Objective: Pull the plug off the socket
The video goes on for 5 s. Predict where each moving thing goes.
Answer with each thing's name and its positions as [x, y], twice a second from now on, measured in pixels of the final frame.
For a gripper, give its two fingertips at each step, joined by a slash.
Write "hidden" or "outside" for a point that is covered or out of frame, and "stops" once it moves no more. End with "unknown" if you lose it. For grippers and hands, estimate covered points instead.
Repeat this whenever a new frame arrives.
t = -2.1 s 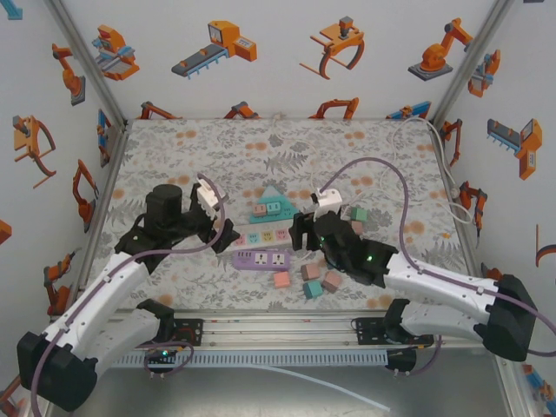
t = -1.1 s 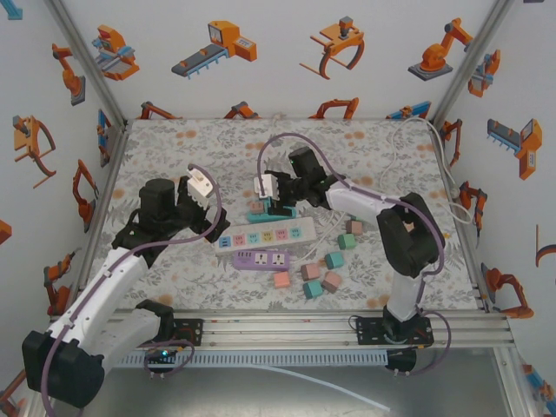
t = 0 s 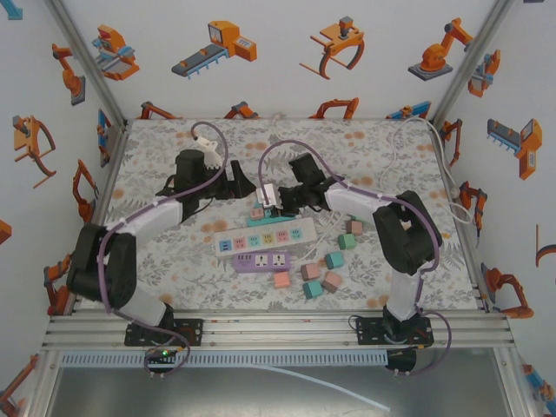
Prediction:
teal cube plug: [271, 211] [269, 213] [269, 213] [269, 213] [272, 214] [273, 215] [272, 212] [274, 205] [286, 213] [281, 285] [284, 300]
robot's left gripper: [235, 176]/[252, 175] [252, 188]/[264, 187] [252, 195]/[263, 194] [251, 195]/[262, 194] [251, 194]/[262, 193] [259, 195]/[270, 195] [263, 197]/[271, 196] [260, 195]/[269, 195] [245, 171]/[257, 172] [232, 217]/[241, 243] [231, 240]/[236, 279]
robot's right gripper: [263, 215]/[261, 206] [262, 216]/[260, 207] [262, 216]/[260, 207] [261, 215]/[260, 206] [264, 217]/[263, 208] [265, 217]/[263, 208] [264, 213]/[264, 204] [264, 206]/[265, 197] [294, 187]/[301, 186] [291, 266]/[297, 270] [292, 284]/[299, 288]

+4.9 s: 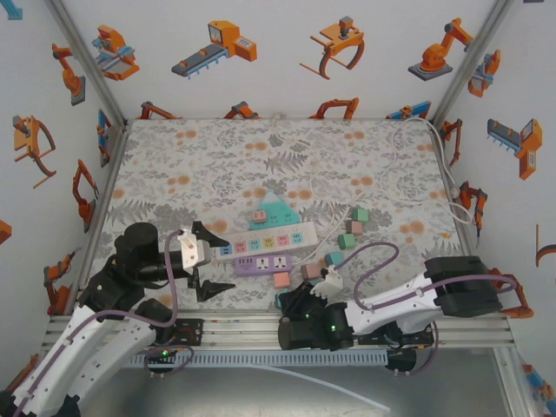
white power strip with colored outlets: [266, 242] [266, 242] [266, 242] [266, 242] [266, 242] [266, 242] [266, 244] [266, 247] [267, 251] stops
purple power strip: [263, 264] [263, 264] [263, 264] [263, 264] [263, 264] [263, 264] [264, 266] [265, 270] [267, 274] stops
robot's left gripper: [230, 240]/[235, 280] [233, 238]/[239, 276] [233, 237]/[239, 274] [230, 230]/[241, 265] [217, 216]/[235, 246] [214, 215]/[233, 244] [214, 214]/[233, 243] [205, 201]/[232, 210] [236, 192]/[251, 187] [243, 201]/[253, 197] [243, 202]/[251, 199]
robot's right gripper: [291, 284]/[299, 288] [289, 282]/[303, 288] [283, 276]/[308, 287] [282, 232]/[316, 236] [273, 226]/[294, 198] [251, 236]/[249, 211] [250, 225]/[248, 213] [255, 232]/[252, 223] [255, 236]/[251, 227] [249, 232]/[245, 223] [245, 225]/[243, 216]

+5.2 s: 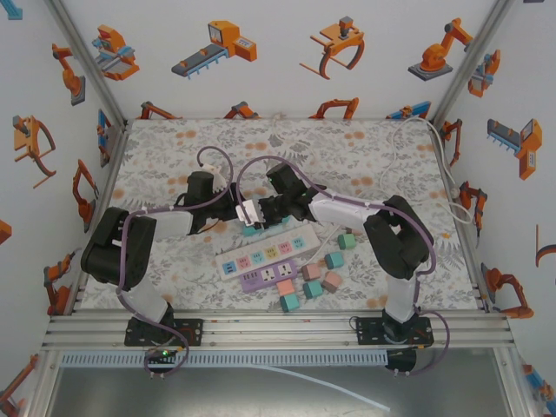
dusty pink cube plug: [257, 222] [256, 220] [256, 214] [257, 207] [281, 205] [331, 227] [344, 243] [347, 256] stops
robot's left gripper: [242, 202]/[251, 199] [242, 200]/[250, 198] [244, 197]/[253, 197] [245, 201]/[254, 200] [241, 196]/[253, 195] [261, 212]/[271, 230] [250, 230]/[265, 261] [250, 230]/[265, 258] [244, 223]/[263, 250] [209, 206]/[239, 222] [138, 221]/[170, 215]
robot's right gripper: [246, 225]/[243, 216] [245, 223]/[243, 214] [250, 220]/[248, 211] [250, 210]/[249, 201] [269, 192]/[274, 184] [336, 207]/[343, 209] [358, 244]/[364, 249] [346, 241]/[354, 250] [352, 239]/[366, 251] [381, 208]/[410, 222] [385, 200]/[415, 208]

